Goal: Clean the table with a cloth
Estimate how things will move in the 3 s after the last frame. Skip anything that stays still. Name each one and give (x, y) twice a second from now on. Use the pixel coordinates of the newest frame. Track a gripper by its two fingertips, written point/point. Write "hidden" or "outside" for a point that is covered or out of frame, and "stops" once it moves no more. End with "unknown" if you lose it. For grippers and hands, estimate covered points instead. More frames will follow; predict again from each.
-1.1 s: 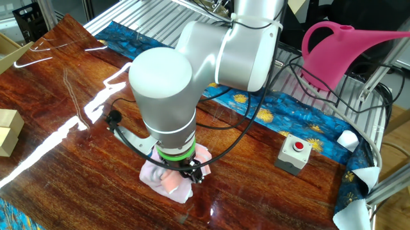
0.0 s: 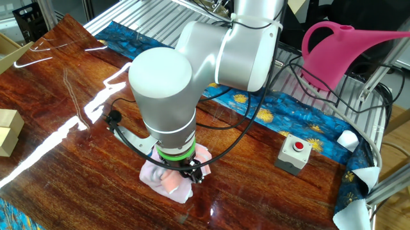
gripper: (194, 180)/(173, 166) (201, 174)/(181, 161) (202, 167)/(185, 156) (209, 164)/(191, 152) (212, 158)/(194, 147) (207, 155)/(193, 147) (201, 152)/(199, 151)

